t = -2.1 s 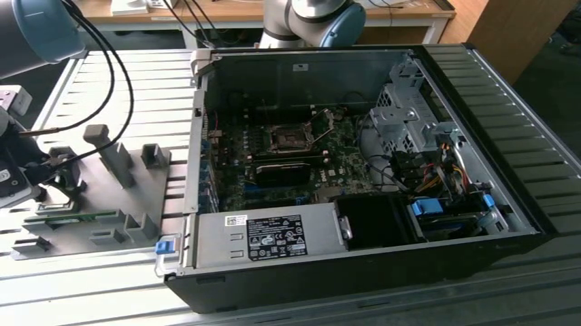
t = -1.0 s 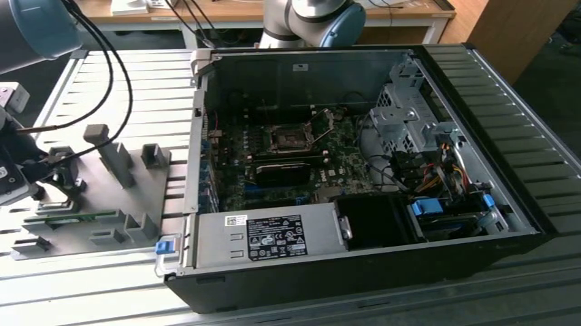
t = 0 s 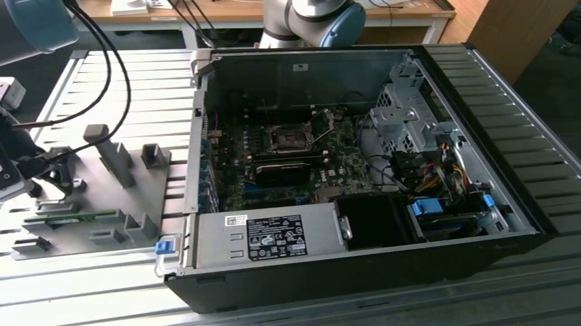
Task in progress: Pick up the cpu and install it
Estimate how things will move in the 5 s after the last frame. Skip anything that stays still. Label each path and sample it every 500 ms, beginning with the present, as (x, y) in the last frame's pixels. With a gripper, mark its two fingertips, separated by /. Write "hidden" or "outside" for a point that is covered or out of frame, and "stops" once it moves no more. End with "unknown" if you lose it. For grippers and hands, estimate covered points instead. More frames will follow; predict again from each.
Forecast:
square silver CPU: (51, 192) (49, 190) (47, 188) (45, 186) (43, 184) (41, 182) (39, 180) (37, 179) (35, 177) stops
gripper: (78, 198)/(52, 200) (76, 196)/(50, 199) (74, 194)/(47, 197) (73, 191)/(46, 194) (72, 190)/(44, 193) (70, 189)/(43, 191) (69, 187)/(41, 190) (67, 186)/(39, 188) (66, 184)/(37, 187) stops

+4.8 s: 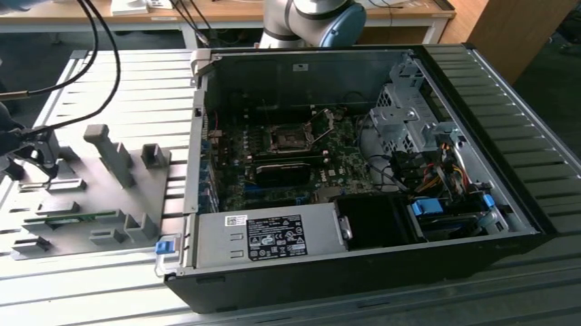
square silver CPU: (34, 175) (32, 173) (30, 171) (28, 170) (26, 168) (24, 166) (22, 164) (19, 162) (17, 160) (14, 157) (11, 154)
gripper: (64, 182)/(35, 185) (62, 181)/(34, 184) (61, 180)/(32, 182) (59, 178)/(30, 181) (58, 177)/(29, 179) (56, 175)/(26, 178) (54, 174)/(24, 176) (52, 171)/(21, 174) (49, 169)/(18, 171) (46, 166)/(15, 169) (44, 164)/(12, 166)

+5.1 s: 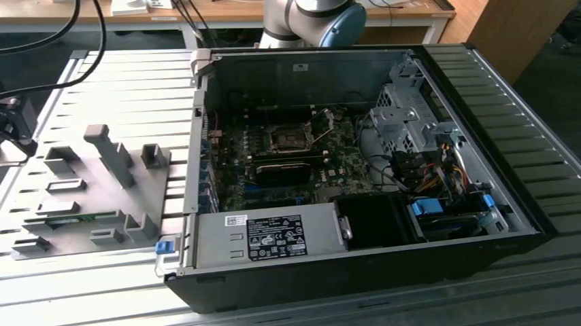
gripper: (43, 163)/(12, 166) (40, 161)/(8, 163) (38, 158)/(5, 160) (35, 155)/(2, 158) (32, 153)/outside (28, 149)/outside (23, 144)/outside (17, 139)/outside (11, 133)/outside (4, 127)/outside outside

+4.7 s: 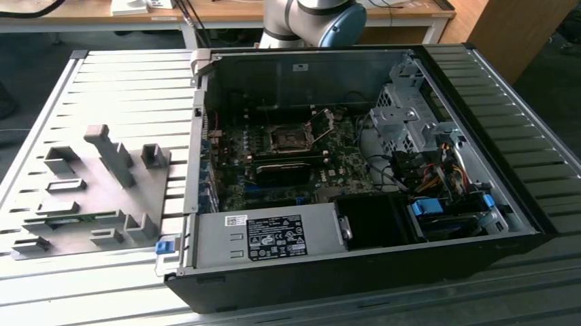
gripper: (2, 125)/outside outside outside outside outside outside outside outside outside outside (3, 84)/outside

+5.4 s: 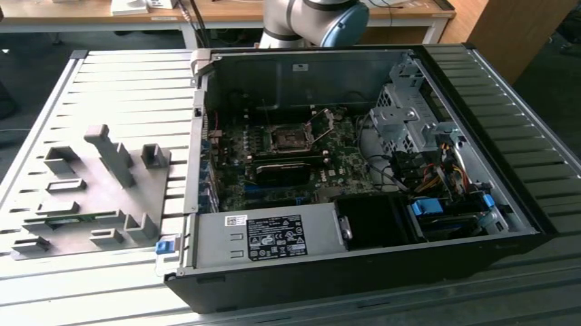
square silver CPU: hidden hidden hidden (1, 62) (4, 62) (9, 62) (16, 62) (23, 62) (32, 62) (41, 62) (49, 62)
gripper: (10, 84)/outside (17, 83)/outside (24, 83)/outside (31, 82)/outside (37, 82)/outside (44, 81)/(3, 83) (51, 81)/(10, 83) (59, 80)/(18, 82) (66, 80)/(26, 82) (76, 79)/(35, 81) (84, 79)/(43, 81)

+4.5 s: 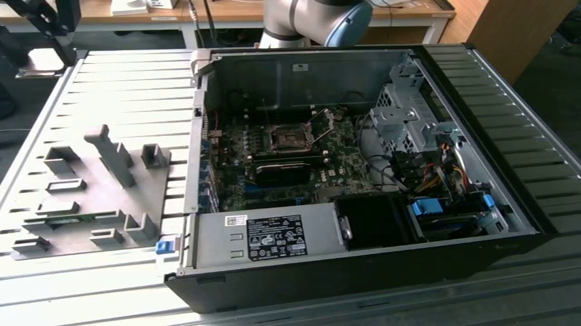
square silver CPU: (41, 62) (49, 62) (58, 61) (68, 61) (77, 61) (86, 61) (96, 61) (107, 61) (119, 61) (131, 61) (141, 61)
gripper: (76, 79)/(35, 81) (84, 79)/(43, 81) (91, 78)/(51, 80) (99, 78)/(59, 80) (107, 78)/(67, 79) (115, 77)/(76, 79) (124, 76)/(85, 78) (136, 76)/(98, 77) (147, 75)/(109, 77) (156, 75)/(118, 76) (166, 74)/(128, 76)

